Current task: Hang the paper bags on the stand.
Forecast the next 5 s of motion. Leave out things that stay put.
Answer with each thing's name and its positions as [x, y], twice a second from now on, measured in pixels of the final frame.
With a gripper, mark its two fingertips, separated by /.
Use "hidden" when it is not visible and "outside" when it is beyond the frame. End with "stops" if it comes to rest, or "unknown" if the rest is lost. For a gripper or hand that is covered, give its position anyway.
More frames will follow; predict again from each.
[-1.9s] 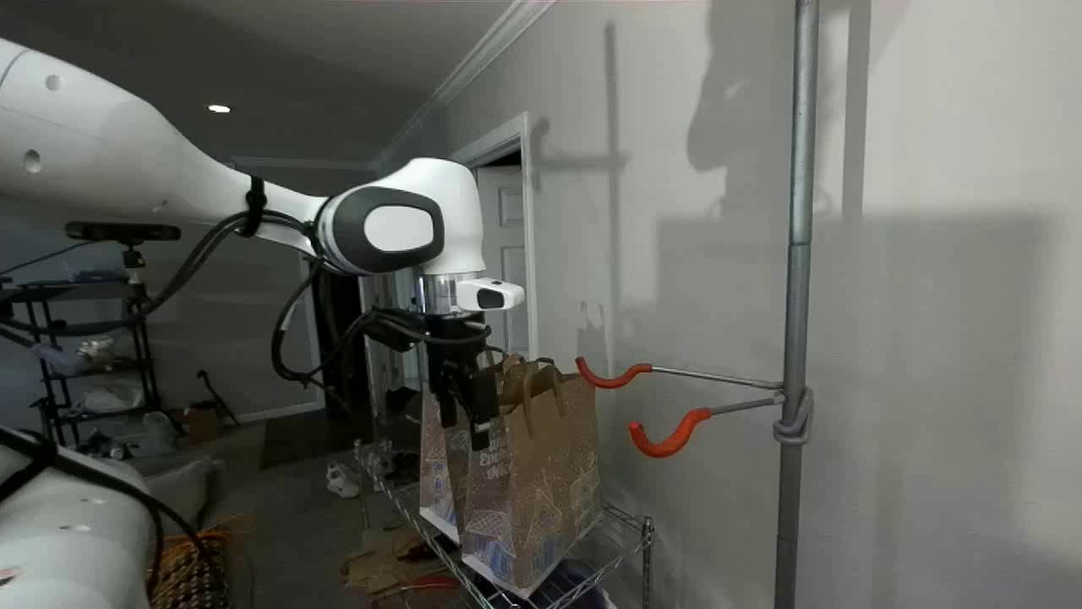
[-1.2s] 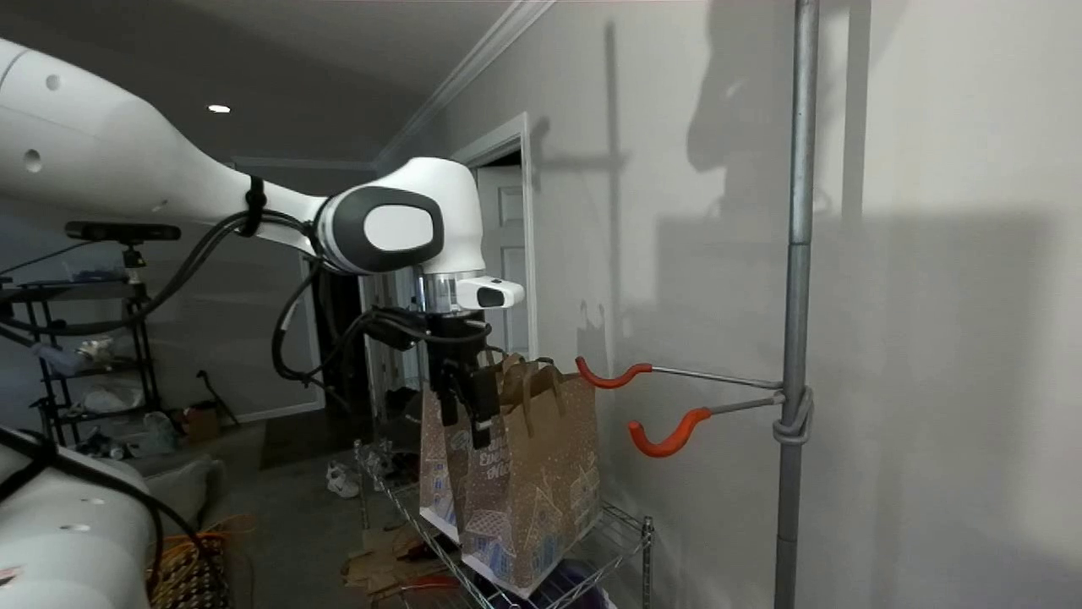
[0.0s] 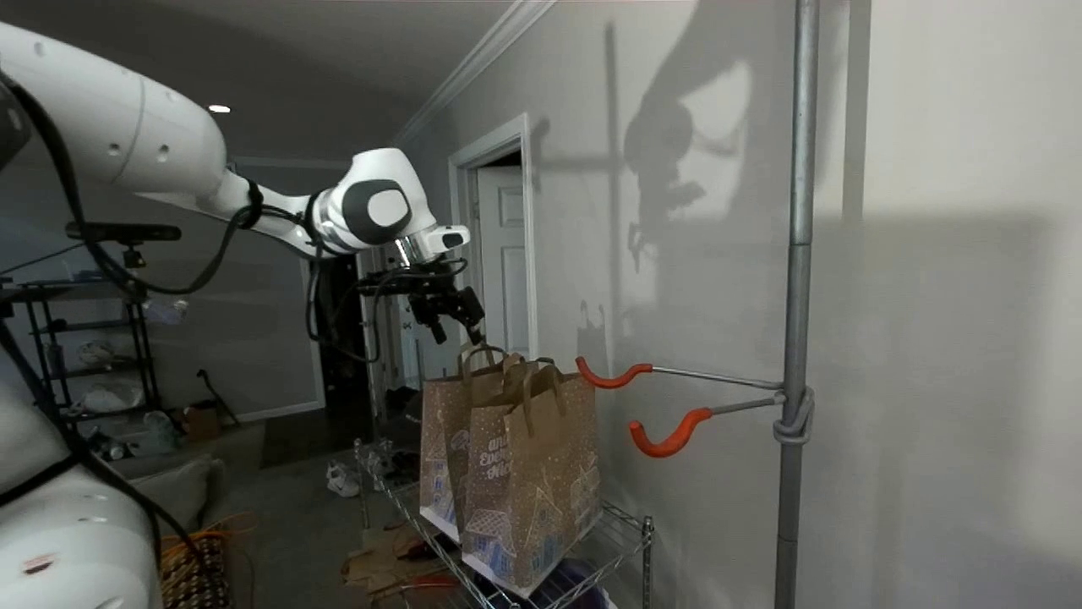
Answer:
gripper: [477, 343]/[444, 342] [490, 356]/[457, 355] [512, 367]/[482, 367] [520, 360]/[493, 364] [541, 357]/[517, 366] [570, 355]/[548, 367] [564, 360]/[543, 370] [552, 370]/[531, 375] [543, 377]/[532, 378] [536, 381]/[536, 381] [529, 369]/[528, 369]

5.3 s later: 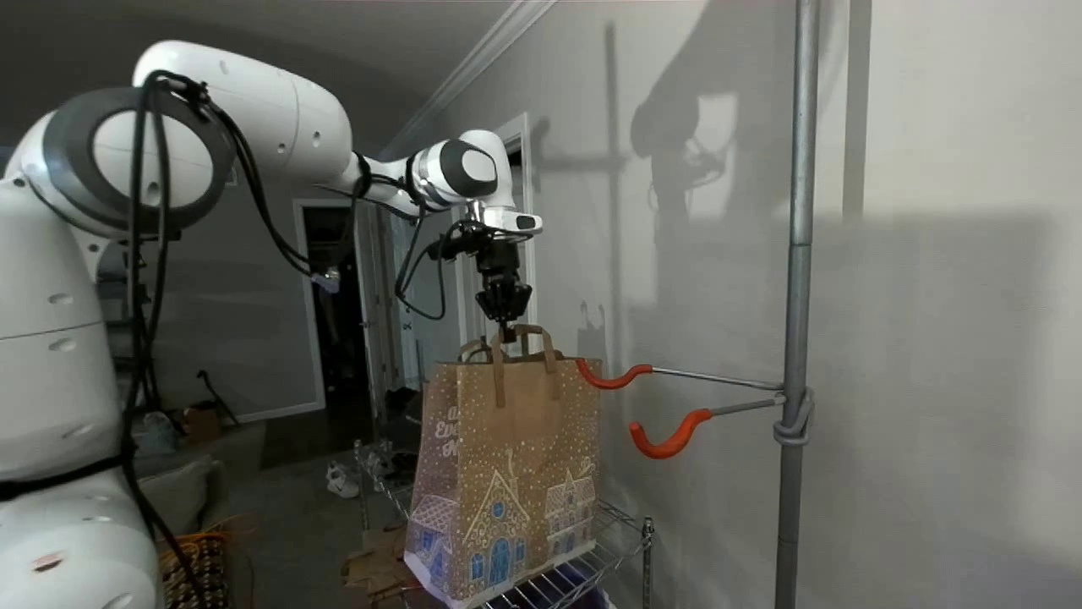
brown paper bag with white dots: [506, 472] [490, 502] [515, 538] [575, 539] [549, 545] [582, 547] [616, 550] [636, 562] [649, 570] [658, 575] [667, 570]
gripper: [512, 342]/[510, 342] [498, 358]/[496, 358] [528, 389]/[525, 389] [562, 390]/[559, 390] [559, 390]/[555, 390] [595, 385]/[592, 386] [627, 390]/[624, 391] [634, 404]/[631, 405] [649, 403]/[646, 404] [661, 409]/[658, 410] [668, 404]/[664, 405]

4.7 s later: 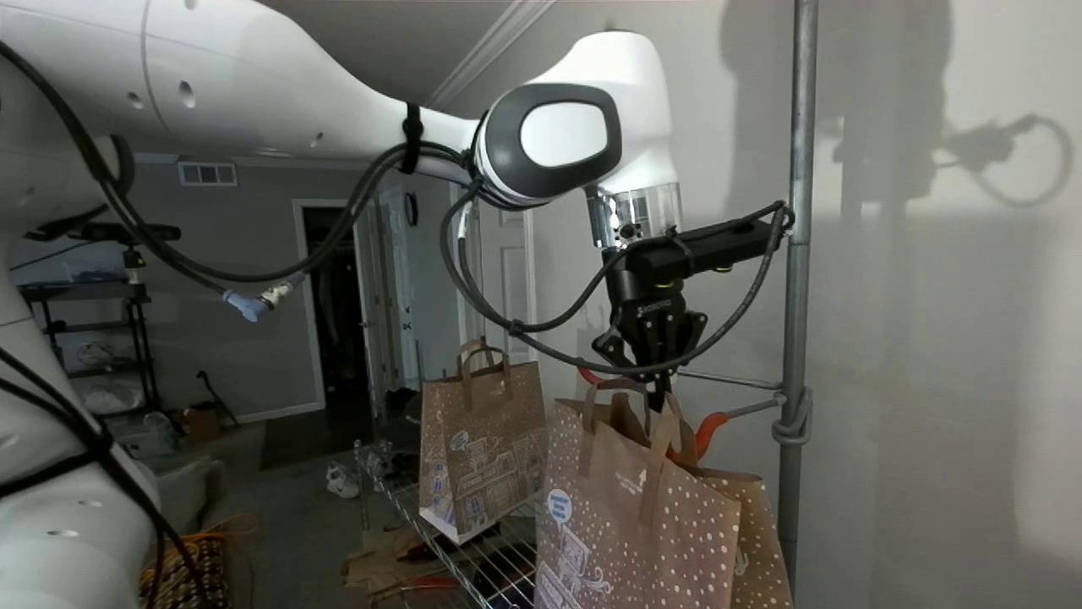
brown paper bag with white dots: [659, 575] [670, 567] [676, 582] [698, 596] [708, 592] [710, 595] stops
gripper: [663, 409]/[660, 411] [670, 400]/[667, 402] [668, 415]/[665, 416] [691, 450]/[688, 451] [701, 430]/[698, 432] [700, 434]/[696, 435] [700, 440]/[684, 445] [718, 415]/[666, 429] [662, 353]/[584, 354] [582, 347]/[523, 343] [503, 364]/[456, 356]

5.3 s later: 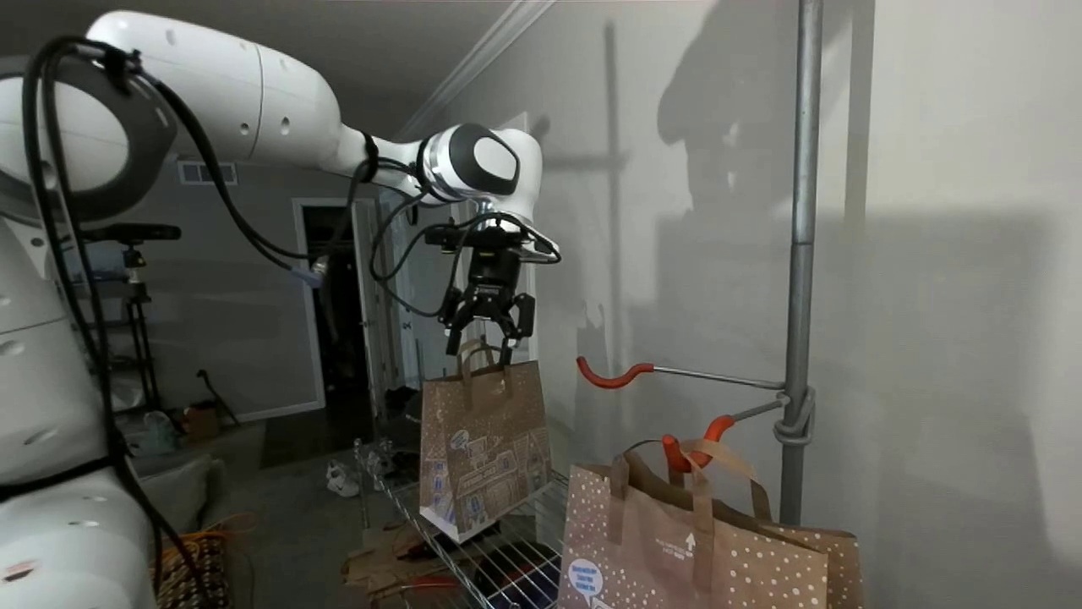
gripper: [502, 365]/[454, 357] [483, 364]/[437, 358] [440, 366]/[404, 360] [456, 371]/[427, 362] [462, 358]/[434, 352] [448, 353]/[418, 351] [464, 341]/[435, 345] [491, 347]/[463, 349] [492, 347]/[468, 341] [485, 353]/[465, 343] [478, 359]/[463, 351]

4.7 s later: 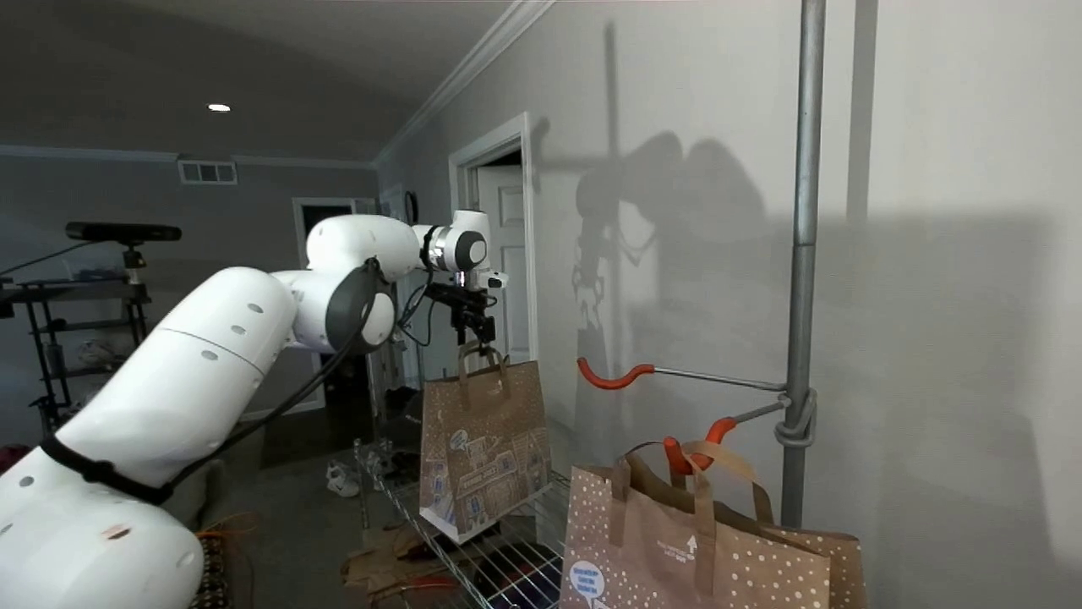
brown paper bag with house print: [484, 447] [484, 447] [484, 447] [479, 449] [468, 457] [492, 469] [494, 484] [525, 488] [539, 493] [548, 490] [557, 487]
gripper: [483, 354]/[463, 344] [477, 361]/[465, 354] [478, 362]/[475, 361] [477, 367]/[476, 366] [481, 355]/[479, 355] [497, 361]/[495, 362] [502, 363]/[501, 363] [523, 367]/[521, 367] [541, 365]/[539, 365] [552, 359]/[549, 359] [558, 359]/[556, 359]

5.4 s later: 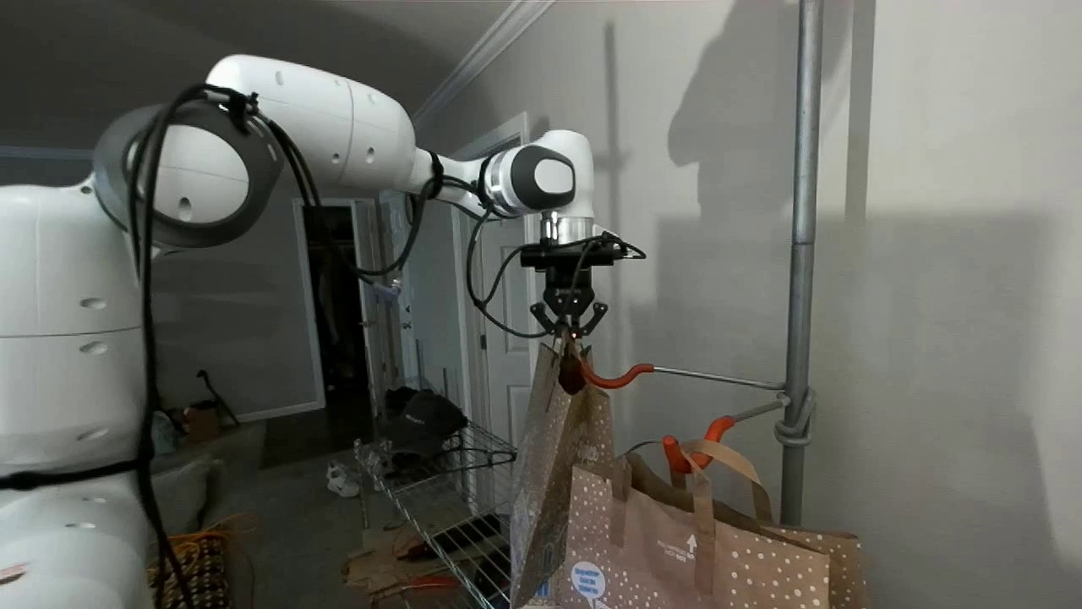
brown paper bag with house print: [565, 484] [569, 482] [575, 490] [587, 506] [594, 518] [595, 529] stops
gripper: [571, 361]/[569, 361] [593, 359]/[590, 359] [603, 369]/[600, 370] [606, 384]/[604, 384] [605, 388]/[603, 388] [613, 389]/[587, 389] [619, 376]/[570, 375] [590, 338]/[542, 340] [542, 349]/[506, 349] [495, 367]/[474, 364] [482, 366]/[469, 365]

